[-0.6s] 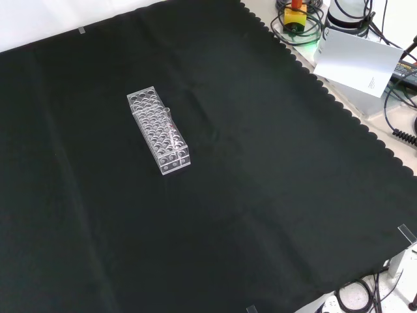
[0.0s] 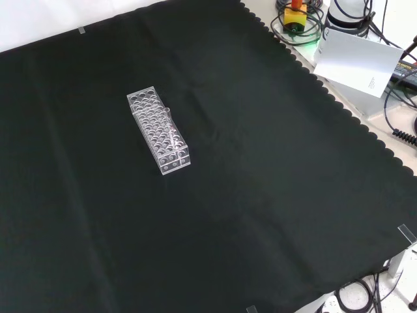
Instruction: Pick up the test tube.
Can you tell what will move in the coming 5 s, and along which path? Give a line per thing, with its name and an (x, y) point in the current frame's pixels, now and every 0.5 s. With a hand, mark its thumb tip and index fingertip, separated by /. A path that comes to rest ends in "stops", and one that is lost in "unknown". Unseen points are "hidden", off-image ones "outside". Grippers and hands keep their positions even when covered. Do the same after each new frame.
white five-fingered robot hand: outside outside outside outside outside (183, 61)/(122, 53) (180, 71)/(124, 68) (178, 82)/(126, 84) (180, 92)/(133, 96) (186, 100)/(144, 105) (193, 104)/(154, 111)

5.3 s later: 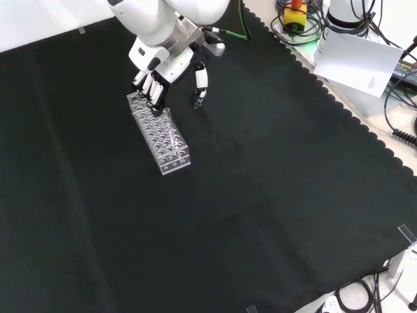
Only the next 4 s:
clear glass test tube: (171, 129) (171, 129) (172, 129) (172, 129) (172, 129) (172, 128) (170, 124) (162, 112) (156, 101)
white five-fingered robot hand: (196, 106)/(157, 115) (194, 110)/(160, 117) (191, 115)/(162, 119) (188, 118)/(164, 121) (183, 120)/(165, 121) (179, 121)/(165, 121) (177, 117)/(164, 117) (168, 105)/(154, 105) (163, 94)/(149, 94)

